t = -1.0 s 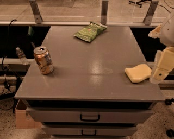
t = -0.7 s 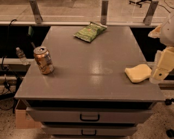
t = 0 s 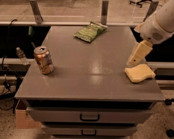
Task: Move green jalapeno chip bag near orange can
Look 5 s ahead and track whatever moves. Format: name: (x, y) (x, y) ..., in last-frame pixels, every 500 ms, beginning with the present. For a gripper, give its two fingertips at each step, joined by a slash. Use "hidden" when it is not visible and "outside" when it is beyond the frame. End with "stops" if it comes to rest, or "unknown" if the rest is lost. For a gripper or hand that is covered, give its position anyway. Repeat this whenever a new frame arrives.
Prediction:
green jalapeno chip bag: (90, 32) (90, 32) (90, 32) (90, 32) (90, 32) (90, 32) (89, 32) (88, 32) (87, 31) (85, 30) (87, 24)
robot gripper: (129, 65)/(135, 29) (114, 50)/(125, 21) (109, 44)/(122, 17) (104, 40)/(118, 15) (92, 32)/(107, 13) (83, 29)/(98, 14) (81, 31)/(94, 18) (81, 35)/(92, 23) (82, 36)/(88, 28) (83, 35)/(86, 31) (86, 29)/(88, 25)

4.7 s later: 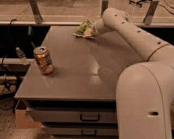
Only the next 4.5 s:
green jalapeno chip bag: (85, 30) (87, 21) (88, 11) (79, 23) (73, 35) (68, 45) (66, 50) (66, 53) stops
robot gripper: (83, 34)/(86, 30) (87, 26)/(89, 22) (89, 14)/(91, 11) (83, 28)/(84, 23) (79, 39)/(79, 34) (75, 47)/(75, 42) (73, 51)/(72, 46) (75, 59)/(70, 41) (81, 59)/(76, 34) (85, 57)/(80, 30)

